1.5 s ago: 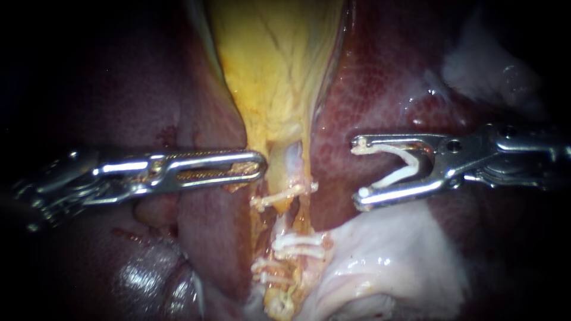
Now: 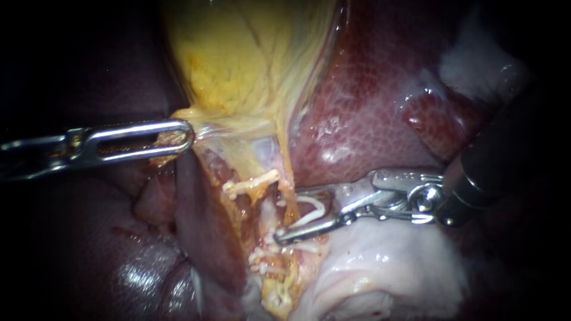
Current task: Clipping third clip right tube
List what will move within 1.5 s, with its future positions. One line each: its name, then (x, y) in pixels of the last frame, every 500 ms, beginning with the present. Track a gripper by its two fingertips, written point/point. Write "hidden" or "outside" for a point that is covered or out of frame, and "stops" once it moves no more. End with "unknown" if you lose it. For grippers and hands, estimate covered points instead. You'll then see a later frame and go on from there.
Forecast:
white surgical clip: (300, 216) (289, 217) (281, 216) (278, 211)
left gripper: (193, 134)/(191, 139) (190, 124)/(189, 130) (190, 119)/(188, 125) (191, 119)/(189, 126)
right gripper: (279, 195)/(276, 238) (268, 199)/(264, 239) (259, 204)/(255, 232) (256, 210)/(252, 221)

